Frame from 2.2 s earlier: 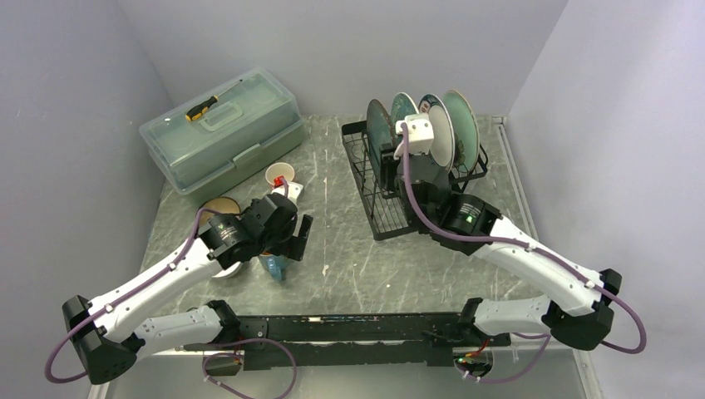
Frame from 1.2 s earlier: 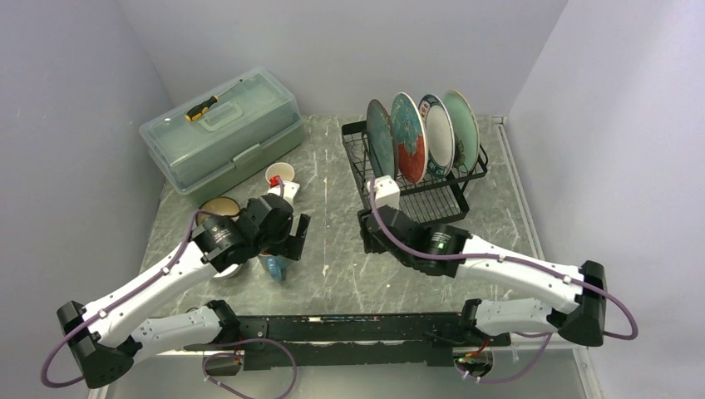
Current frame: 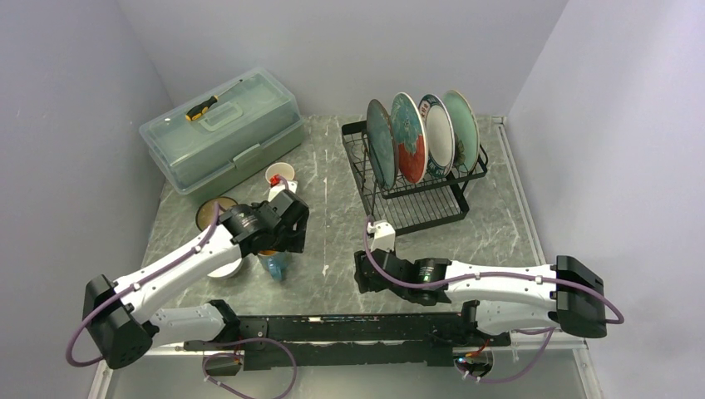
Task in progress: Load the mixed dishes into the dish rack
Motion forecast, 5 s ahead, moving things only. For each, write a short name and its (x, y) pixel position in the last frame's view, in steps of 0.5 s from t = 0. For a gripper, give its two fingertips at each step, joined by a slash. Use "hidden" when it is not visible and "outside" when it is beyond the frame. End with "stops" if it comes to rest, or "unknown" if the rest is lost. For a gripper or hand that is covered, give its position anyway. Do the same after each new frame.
blue butterfly mug: (272, 261) (272, 261) (272, 261) (272, 261) (280, 267) (287, 272) (295, 278) (303, 283) (311, 289) stops
robot's left gripper: (265, 239)/(295, 242) (273, 245)/(293, 246) (282, 247)/(292, 248) (287, 249)/(288, 249) (290, 249)/(292, 249) (297, 243)/(298, 243) (309, 252)/(310, 252) (310, 259)/(311, 259) (306, 284)/(306, 285) (300, 303)/(300, 304) (302, 294)/(301, 295)
robot's right gripper: (356, 275)/(374, 269) (354, 276)/(372, 269) (355, 278)/(373, 271) (354, 278)/(372, 271) (353, 277)/(372, 270) (350, 275)/(372, 265) (352, 279)/(371, 256) (354, 287)/(367, 250) (342, 290)/(350, 253) (340, 315)/(340, 280) (351, 298)/(353, 254)

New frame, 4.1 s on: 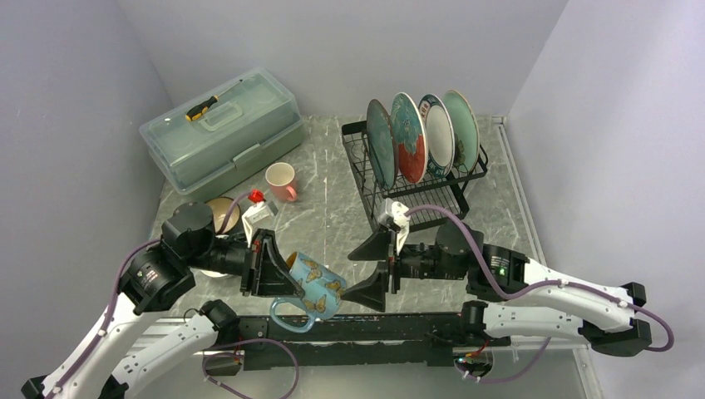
blue butterfly mug: (312, 290) (312, 287) (312, 285) (312, 283) (312, 280) (312, 278) (312, 275) (312, 273) (313, 270) stops
robot's left gripper: (304, 290)/(304, 291) (301, 303)/(300, 304) (303, 288)/(303, 289) (294, 266)/(294, 266) (281, 262)/(281, 261) (254, 272)/(253, 272) (255, 274)/(254, 275) (261, 276)/(260, 276) (262, 276)/(261, 276) (266, 274)/(259, 274) (268, 273)/(262, 271)
robot's right gripper: (341, 294)/(348, 257) (341, 316)/(341, 280) (352, 290)/(356, 245) (353, 279)/(359, 230) (337, 291)/(338, 243) (315, 299)/(311, 253) (306, 296)/(302, 248) (299, 304)/(289, 257) (298, 304)/(288, 260) (300, 302)/(292, 258) (312, 298)/(305, 254)

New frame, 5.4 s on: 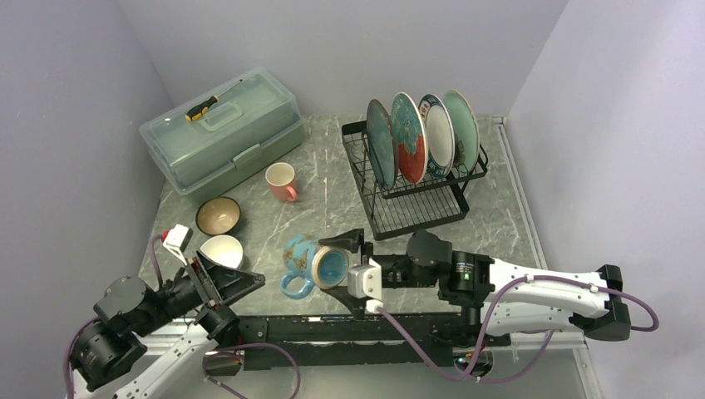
blue butterfly mug: (313, 263) (315, 261) (317, 258) (319, 255) (321, 252) (324, 249) (326, 246) (328, 243) (330, 241) (332, 238) (334, 235)
robot's left gripper: (263, 278)/(264, 274) (276, 276)/(281, 271) (289, 275)/(297, 270) (295, 279)/(305, 273) (302, 279)/(312, 272) (301, 267)/(312, 262) (300, 243)/(313, 245) (298, 230)/(310, 234) (306, 224)/(315, 228) stops
robot's right gripper: (321, 285)/(319, 243) (336, 275)/(340, 236) (336, 280)/(347, 245) (335, 276)/(353, 247) (335, 273)/(356, 247) (335, 265)/(357, 241) (331, 244)/(357, 223) (326, 235)/(354, 215) (321, 228)/(350, 210) (316, 224)/(346, 208) (315, 219)/(345, 204)

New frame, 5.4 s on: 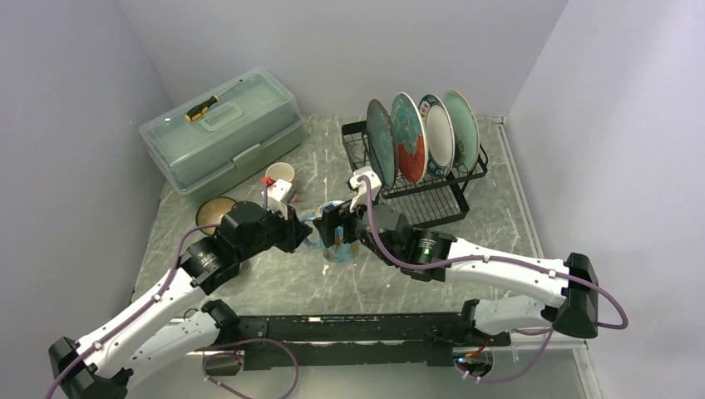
blue butterfly mug: (336, 233) (334, 235) (332, 238) (330, 241) (329, 243) (327, 246) (325, 249) (323, 251) (325, 255) (347, 256) (369, 257)
robot's left gripper: (307, 226)/(310, 227) (299, 228)/(302, 229) (297, 229)/(299, 230) (297, 230)/(299, 231) (299, 237)/(301, 239) (299, 240)/(301, 241) (300, 239)/(302, 241) (301, 239)/(303, 240) (300, 236)/(306, 239) (299, 229)/(308, 235) (297, 228)/(307, 235)
robot's right gripper: (315, 220)/(345, 205) (318, 223)/(347, 203) (329, 229)/(356, 210) (338, 246)/(361, 227) (334, 254)/(350, 232) (323, 254)/(337, 233) (317, 252)/(331, 232) (316, 250)/(329, 231) (318, 252)/(331, 232) (331, 257)/(348, 238) (358, 253)/(380, 235)

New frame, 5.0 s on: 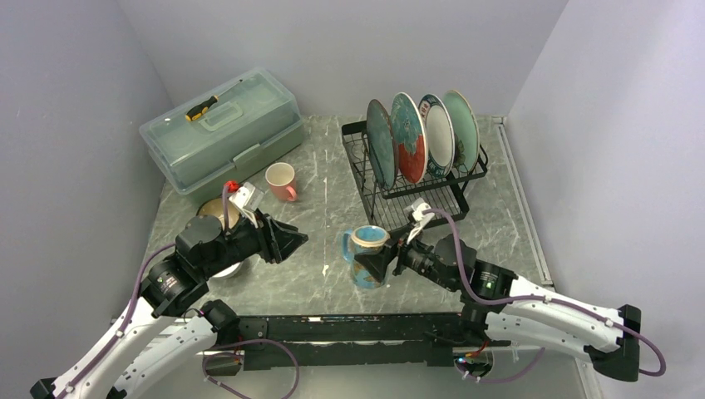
blue butterfly mug: (368, 257) (381, 247) (391, 235) (399, 226) (401, 219) (400, 213) (398, 207) (395, 204) (395, 207) stops
robot's left gripper: (297, 228)/(307, 235) (297, 228)/(307, 235) (296, 228)/(306, 235) (294, 230)/(304, 237) (292, 232)/(302, 239) (290, 231)/(301, 238) (290, 231)/(300, 239) (289, 232)/(299, 240) stops
robot's right gripper: (356, 253)/(378, 235) (380, 248)/(407, 231) (379, 236)/(408, 219) (386, 223)/(416, 210) (386, 214)/(415, 202) (389, 205)/(418, 195) (385, 201)/(413, 192) (379, 198)/(406, 188) (379, 200)/(406, 191) (380, 205)/(407, 196) (381, 208)/(408, 200)

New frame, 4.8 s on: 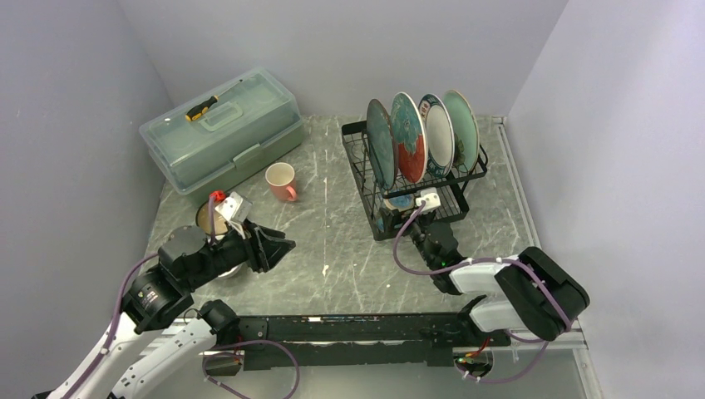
robot's left gripper: (285, 234)/(295, 242) (283, 234)/(293, 242) (282, 235)/(293, 243) (280, 235)/(293, 244) (275, 228)/(299, 238) (273, 225)/(304, 226) (278, 216)/(310, 212) (278, 203)/(307, 199) (281, 199)/(303, 194) (288, 199)/(300, 196) (293, 198)/(296, 197)
robot's right gripper: (381, 207)/(408, 199) (380, 210)/(408, 201) (380, 211)/(409, 202) (383, 221)/(412, 212) (389, 225)/(418, 217) (391, 233)/(419, 227) (388, 238)/(415, 232) (385, 240)/(411, 232) (382, 240)/(407, 231) stops

